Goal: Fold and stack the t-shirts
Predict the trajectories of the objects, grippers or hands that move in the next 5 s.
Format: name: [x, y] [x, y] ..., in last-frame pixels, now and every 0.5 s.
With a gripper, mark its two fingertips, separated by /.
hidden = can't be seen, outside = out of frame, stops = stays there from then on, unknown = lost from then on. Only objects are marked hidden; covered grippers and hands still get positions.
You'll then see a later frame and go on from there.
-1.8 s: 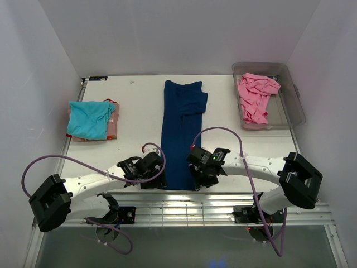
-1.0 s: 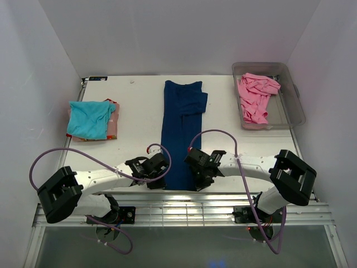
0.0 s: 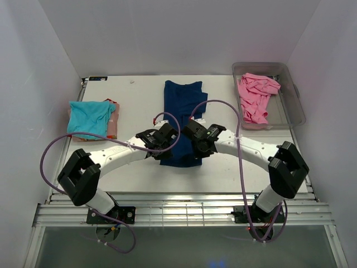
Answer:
navy blue t-shirt with white cartoon print: [183, 124] [183, 119] [182, 115] [183, 113] [183, 113] [183, 113] [183, 116] [184, 121] stops
robot's left gripper: [168, 157]/[168, 157] [173, 131]/[173, 131] [172, 113]/[172, 113] [163, 110]/[173, 109] [177, 107]/[177, 107] [187, 132]/[187, 132] [187, 145]/[187, 145] [191, 160]/[191, 160] [192, 168]/[192, 168] [169, 129]/[169, 129] [158, 144]/[171, 141]
robot's right gripper: [200, 156]/[200, 156] [197, 131]/[197, 131] [200, 113]/[200, 113] [201, 111]/[206, 110] [198, 107]/[198, 107] [190, 118]/[190, 118] [187, 124]/[187, 124] [186, 125]/[186, 125] [184, 115]/[184, 115] [189, 108]/[189, 108] [194, 129]/[204, 129]

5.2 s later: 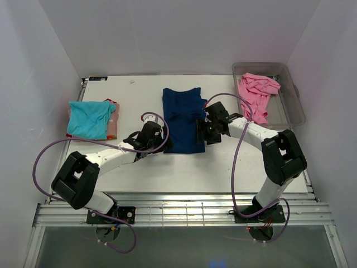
navy blue t-shirt with white cartoon print: [184, 121] [184, 121] [184, 121] [184, 122] [184, 124] [187, 142] [189, 142] [190, 138] [191, 134] [193, 132] [197, 123]
robot's left gripper: [158, 148]/[173, 144] [161, 149]/[175, 145] [163, 147]/[177, 144] [165, 149]/[173, 147] [168, 152]/[168, 152] [166, 172]/[166, 172] [169, 152]/[169, 152] [171, 141]/[171, 141] [172, 124]/[172, 124] [177, 118]/[177, 118] [179, 110]/[179, 110]
robot's right gripper: [195, 143]/[206, 143] [194, 143]/[204, 144] [195, 146]/[205, 146] [195, 147]/[203, 147] [197, 150]/[197, 150] [203, 171]/[203, 171] [204, 157]/[204, 157] [204, 147]/[204, 147] [206, 134]/[206, 134] [209, 129]/[209, 129] [211, 120]/[211, 120]

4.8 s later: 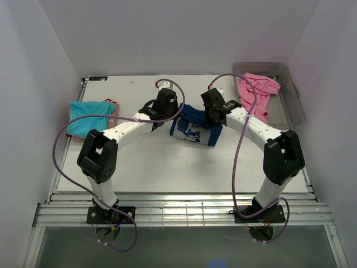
navy blue t-shirt with white cartoon print: [196, 126] [199, 117] [203, 114] [204, 114] [203, 115] [195, 136] [194, 140] [193, 142] [193, 142] [193, 142] [193, 133]
robot's left gripper: [180, 112]/[180, 112] [184, 102]/[184, 102] [186, 95]/[198, 91] [172, 116]/[185, 113] [163, 111]/[176, 108] [153, 123]/[167, 120] [154, 134]/[167, 130] [165, 137]/[176, 133] [169, 132]/[174, 130] [172, 132]/[172, 132] [172, 121]/[172, 121]
robot's right gripper: [211, 123]/[211, 123] [212, 116]/[212, 116] [216, 106]/[227, 108] [207, 110]/[207, 110] [198, 113]/[198, 113] [188, 136]/[188, 136] [184, 132]/[193, 130] [202, 125]/[213, 124] [201, 129]/[205, 128] [203, 129]/[203, 129] [207, 118]/[207, 118]

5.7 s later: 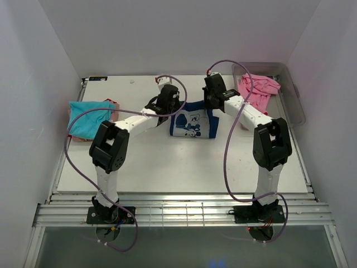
navy blue t-shirt with white cartoon print: [194, 119] [195, 120] [195, 120] [194, 122] [196, 124] [195, 126] [168, 116] [121, 107] [99, 114] [94, 117] [94, 120]
robot's left gripper: [178, 102]/[178, 102] [168, 103]/[183, 100] [165, 113]/[180, 110] [168, 123]/[181, 119] [181, 123]/[193, 119] [193, 128]/[194, 128] [162, 112]/[163, 112] [116, 99]/[117, 99] [94, 106]/[95, 106] [83, 118]/[83, 118] [60, 118]/[75, 109]
robot's right gripper: [208, 105]/[208, 105] [206, 109]/[215, 109] [202, 119]/[202, 119] [200, 129]/[200, 129] [199, 130]/[199, 130] [200, 131]/[201, 131] [195, 124]/[210, 123] [194, 123]/[208, 122] [193, 125]/[207, 124] [194, 127]/[208, 126] [199, 132]/[214, 131]

